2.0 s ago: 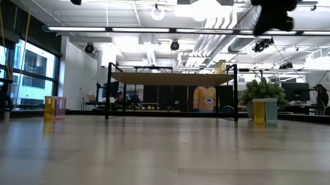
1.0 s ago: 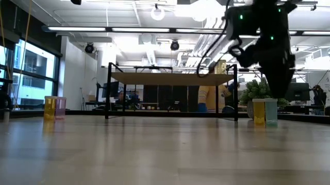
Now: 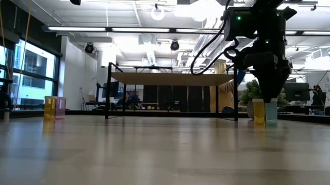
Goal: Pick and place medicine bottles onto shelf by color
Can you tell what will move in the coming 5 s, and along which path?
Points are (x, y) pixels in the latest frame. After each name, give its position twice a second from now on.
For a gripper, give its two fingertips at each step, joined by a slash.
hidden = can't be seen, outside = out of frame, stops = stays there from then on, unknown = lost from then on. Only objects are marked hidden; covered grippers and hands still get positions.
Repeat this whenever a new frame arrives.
teal medicine bottle: (271, 111) (271, 92) (271, 74) (221, 32) (203, 56) (204, 64) (204, 71) stops
robot's right gripper: (267, 103)/(272, 103) (270, 103)/(273, 103) (276, 79)/(277, 81) (219, 22)/(221, 24) (202, 50)/(205, 50) (204, 61)/(208, 61) (203, 66)/(208, 66) (204, 67)/(208, 67) (201, 66)/(208, 67) (199, 48)/(204, 51) outside/(211, 12)

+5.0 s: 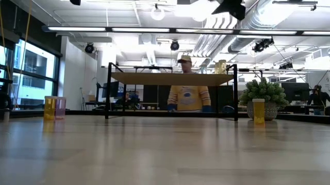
robot's right gripper: (209, 3)/(211, 15) outside/(211, 4) outside/(210, 2) outside/(210, 0) outside outside outside outside/(216, 4) outside outside outside

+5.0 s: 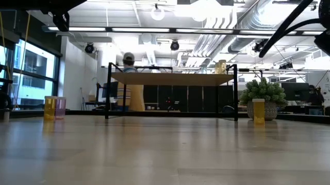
teal medicine bottle: hidden hidden hidden (207, 40) (208, 62) (207, 66) (206, 69) (205, 71) stops
robot's right gripper: outside outside outside (207, 35)/(211, 37) (208, 60)/(213, 61) (206, 62)/(212, 63) (206, 65)/(211, 66) (206, 66)/(212, 67) (207, 33)/(211, 37) outside/(188, 1) outside

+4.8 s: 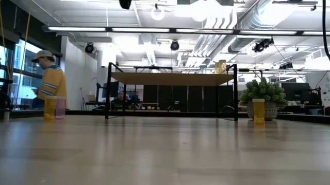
teal medicine bottle: hidden hidden hidden hidden hidden (202, 44) (206, 60) (208, 66) (207, 67) stops
robot's right gripper: outside outside outside outside outside (198, 30)/(203, 32) (204, 59)/(209, 60) (206, 63)/(211, 64) (204, 67)/(209, 67) (203, 67)/(208, 68) (202, 66)/(210, 68)

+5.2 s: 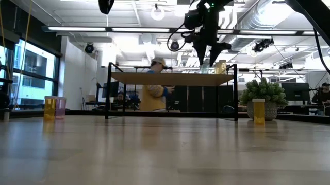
robot's right gripper: (202, 65)/(211, 67) (203, 35)/(209, 39) outside/(197, 1) outside outside outside outside outside outside stops

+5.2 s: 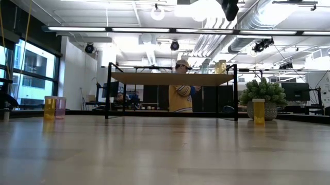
teal medicine bottle: hidden hidden hidden hidden hidden hidden (167, 15) (171, 28) stops
robot's left gripper: outside outside outside outside outside outside (160, 3)/outside (169, 28)/(169, 26) (167, 23)/(167, 20) stops
robot's right gripper: outside outside outside outside outside outside outside (186, 10)/(188, 22) (171, 22)/(174, 33) (165, 26)/(168, 33) (166, 28)/(167, 31)

